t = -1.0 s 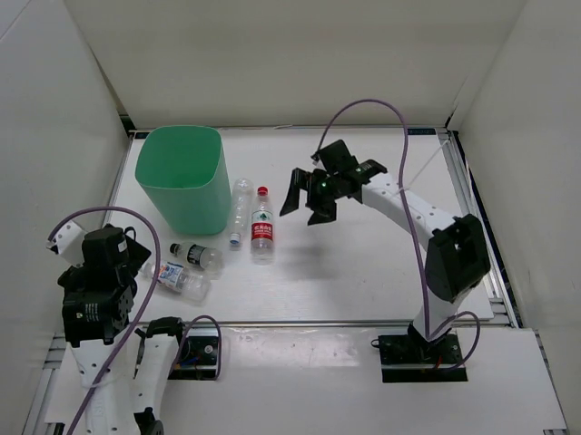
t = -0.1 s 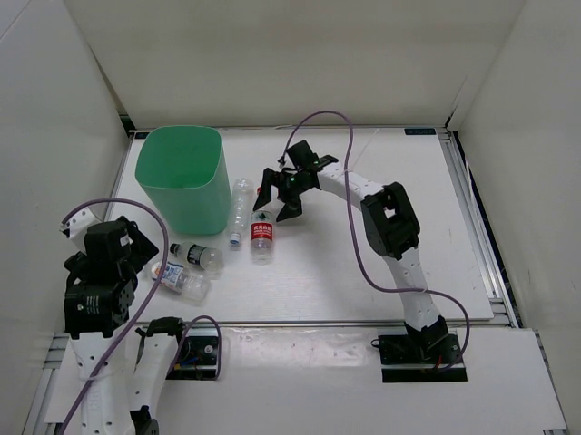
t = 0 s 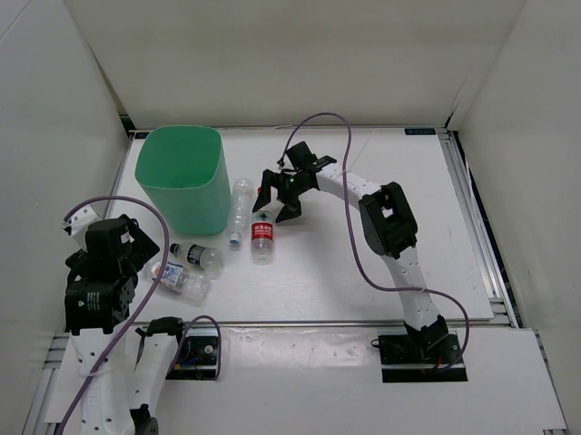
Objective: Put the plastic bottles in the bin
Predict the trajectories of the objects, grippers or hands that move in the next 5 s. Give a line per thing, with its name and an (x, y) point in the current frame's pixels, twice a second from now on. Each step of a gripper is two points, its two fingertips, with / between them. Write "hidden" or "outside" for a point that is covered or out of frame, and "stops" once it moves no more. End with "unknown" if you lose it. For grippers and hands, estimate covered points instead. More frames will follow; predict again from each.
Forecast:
red-label bottle with red cap: (262, 226) (266, 210) (250, 157) (215, 110) (205, 137) (196, 168) (195, 180) (200, 180) stops
blue-and-orange-label bottle: (178, 279) (178, 279) (178, 279) (178, 279) (178, 279) (178, 279) (177, 280) (176, 281) (162, 249) (135, 161) (182, 165)
robot's left gripper: (111, 268)/(142, 243) (116, 269)/(147, 245) (117, 266)/(147, 242) (137, 261)/(170, 244) (143, 259)/(177, 244) (152, 264)/(181, 243) (165, 291)/(180, 261) (174, 299)/(184, 272) (167, 275)/(172, 255) (127, 176)/(138, 155) (142, 161)/(170, 136)
robot's right gripper: (254, 211)/(275, 221) (263, 223)/(274, 228) (247, 105)/(255, 111) (214, 106)/(225, 108) (192, 118)/(212, 115) (217, 132)/(245, 126) (254, 162)/(283, 161) (264, 180)/(292, 179) (271, 185)/(298, 185) (270, 188)/(296, 188) (276, 188)/(301, 193)

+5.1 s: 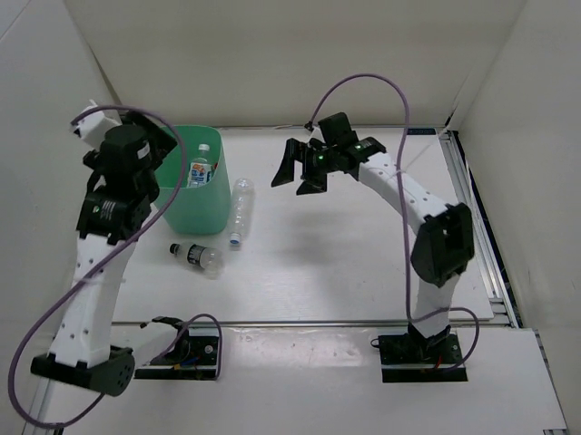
clear unlabelled bottle: (240, 212) (239, 213) (243, 215) (260, 199) (205, 131) (201, 154) (202, 164) stops
small black-label bottle: (197, 256) (197, 256) (197, 256) (197, 256) (197, 256) (197, 256) (197, 256) (196, 256) (185, 244) (119, 160) (187, 168)
robot's left gripper: (129, 157)/(157, 130) (117, 228)/(139, 197) (126, 264)/(140, 231) (155, 284)/(163, 252) (170, 274)/(182, 244) (161, 267)/(180, 240) (193, 280)/(202, 251) (199, 270)/(208, 242) (197, 266)/(202, 250) (130, 182)/(139, 165) (138, 157)/(169, 137)
robot's right gripper: (272, 185)/(295, 193) (246, 206)/(265, 218) (231, 212)/(242, 221) (261, 185)/(271, 195) (191, 122)/(205, 121) (185, 143)/(214, 133) (234, 141)/(268, 128) (255, 181)/(289, 167) (261, 187)/(294, 172) (281, 185)/(313, 176) (294, 174)/(323, 172)

